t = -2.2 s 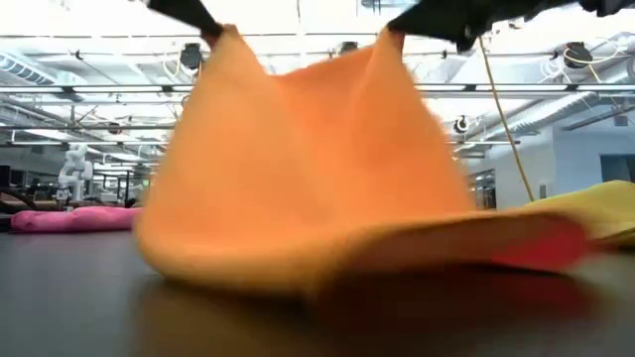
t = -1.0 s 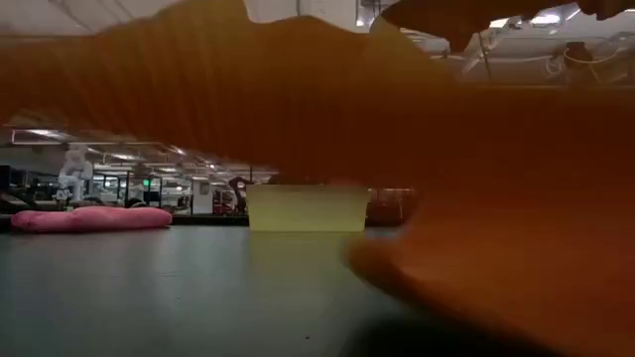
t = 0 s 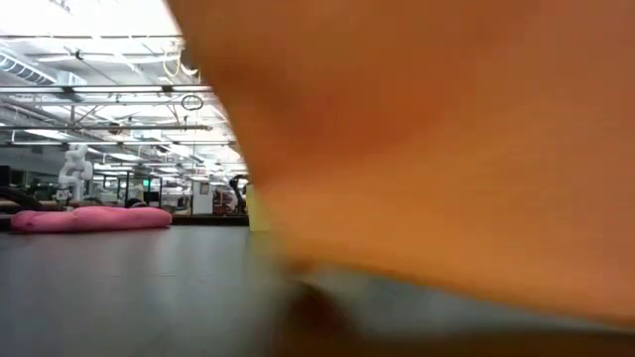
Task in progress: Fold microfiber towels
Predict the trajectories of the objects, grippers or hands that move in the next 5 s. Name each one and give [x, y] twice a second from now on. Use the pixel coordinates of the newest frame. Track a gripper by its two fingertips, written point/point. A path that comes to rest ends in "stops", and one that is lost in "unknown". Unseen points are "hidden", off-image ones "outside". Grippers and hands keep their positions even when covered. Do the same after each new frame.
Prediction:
orange microfiber towel: [427, 139] [128, 235] [368, 148] [403, 144] [293, 178] [322, 134] [517, 35] [466, 73] [355, 145] [289, 191] [294, 196]
left gripper: outside outside [215, 35]/[208, 44] outside [227, 29]/[220, 40] outside outside outside outside [199, 100]/[193, 106] [186, 112]/[181, 121]
right gripper: outside outside [381, 45]/[387, 53] outside [380, 53]/[386, 60] [428, 35]/[432, 45] outside outside outside [377, 96]/[382, 104] [396, 126]/[400, 135]

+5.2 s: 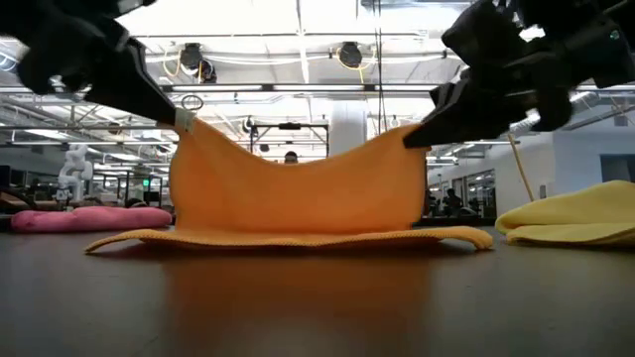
orange microfiber towel: [296, 198] [296, 203] [296, 216] [283, 218] [292, 228] [298, 230] [297, 230] [295, 233] stops
left gripper: [181, 117]/[177, 127] [149, 133]/[146, 146] [129, 209]/[135, 201] [147, 158]/[153, 147] [113, 202]/[130, 195] [116, 208]/[142, 199] [149, 213]/[172, 204] [193, 196]/[208, 189] [236, 179]/[243, 174] [269, 190]/[276, 183] [302, 201]/[308, 193]
right gripper: [403, 139]/[407, 148] [429, 169]/[435, 178] [450, 193]/[456, 202] [454, 202]/[460, 212] [453, 206]/[459, 216] [447, 196]/[453, 206] [449, 188]/[461, 198] [460, 183]/[488, 193] [470, 178]/[516, 188] [453, 191]/[494, 211] [435, 204]/[472, 233]

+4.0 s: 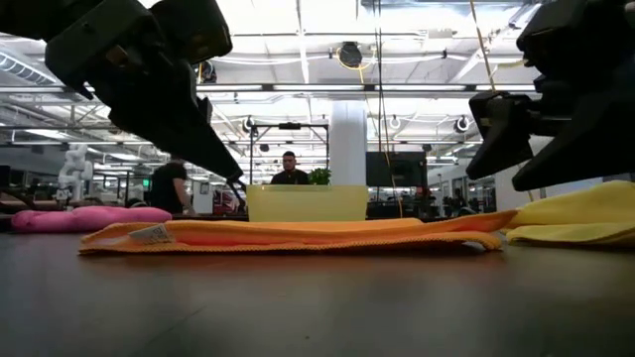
left gripper: [236, 179]/[243, 174] [269, 190]/[276, 183] [302, 201]/[308, 193] [305, 224]/[311, 218] [293, 234]/[299, 230] [305, 224]/[313, 216] [307, 223]/[315, 213] [308, 223]/[316, 213] [309, 220]/[316, 213] [308, 222]/[314, 217] [304, 229]/[310, 222]
right gripper: [470, 178]/[516, 188] [453, 191]/[494, 211] [435, 204]/[472, 233] [424, 191]/[446, 227] [436, 170]/[458, 204] [467, 176]/[498, 203] [467, 209]/[509, 242] [431, 203]/[464, 241] [414, 180]/[433, 218] [425, 176]/[445, 209] [450, 186]/[480, 212]

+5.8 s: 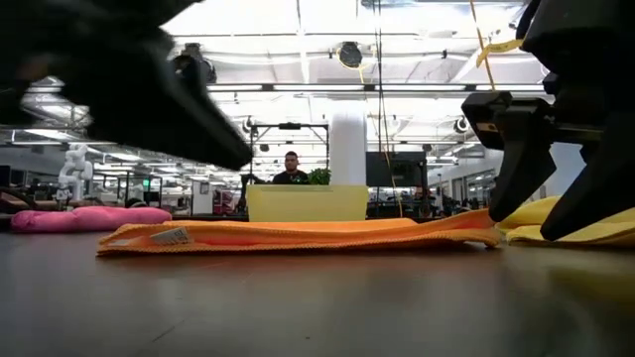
left gripper: [239, 170]/[252, 157] [169, 243]/[191, 216] [144, 257]/[156, 234] [143, 256]/[152, 241] stops
right gripper: [494, 220]/[546, 238] [497, 180]/[545, 188] [480, 197]/[521, 214] [433, 199]/[464, 237] [432, 191]/[455, 227] [443, 187]/[462, 218] [454, 189]/[474, 218] [451, 175]/[464, 201] [446, 171]/[454, 194] [444, 178]/[451, 201] [436, 178]/[445, 202]

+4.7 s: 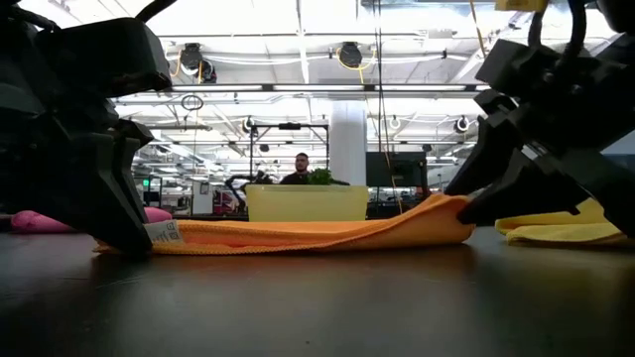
orange microfiber towel: [293, 232] [292, 231] [292, 231] [300, 233] [308, 234] [313, 235] [318, 236] [319, 236] [318, 238] [310, 241] [306, 241]
left gripper: [144, 257]/[152, 243] [144, 257]/[152, 243] [144, 257]/[152, 243] [144, 257]/[152, 243] [144, 257]/[152, 243] [144, 257]/[152, 243] [144, 257]/[152, 243] [144, 257]/[152, 243] [137, 258]/[146, 242] [110, 227]/[127, 218] [93, 209]/[130, 205]
right gripper: [444, 193]/[458, 219] [430, 168]/[437, 191] [430, 171]/[432, 189] [467, 203]/[472, 221] [504, 235]/[513, 252] [523, 234]/[534, 252] [533, 231]/[545, 247] [502, 214]/[513, 221] [497, 224]/[510, 228] [514, 243]/[531, 247] [516, 241]/[534, 245]

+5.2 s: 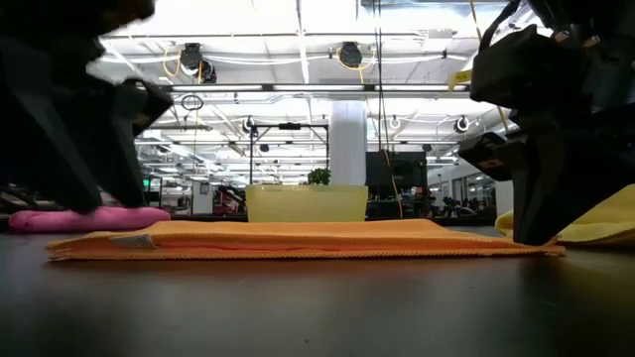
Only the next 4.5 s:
orange microfiber towel: [306, 241] [315, 242] [325, 243] [336, 244] [352, 243] [347, 244] [322, 246] [305, 249] [268, 252] [230, 256]
left gripper: [90, 211]/[137, 207] [153, 209]/[185, 206] [215, 208]/[233, 204] [261, 210]/[268, 206] [243, 225]/[250, 219] [228, 227]/[236, 221] [180, 232]/[192, 227] [175, 237]/[186, 234] [161, 210]/[172, 206] [131, 222]/[142, 218]
right gripper: [516, 241]/[534, 245] [476, 225]/[490, 229] [436, 208]/[447, 213] [410, 201]/[418, 206] [433, 223]/[442, 228] [429, 212]/[437, 217] [425, 225]/[433, 230] [420, 232]/[430, 237] [387, 201]/[396, 205] [379, 208]/[389, 213]

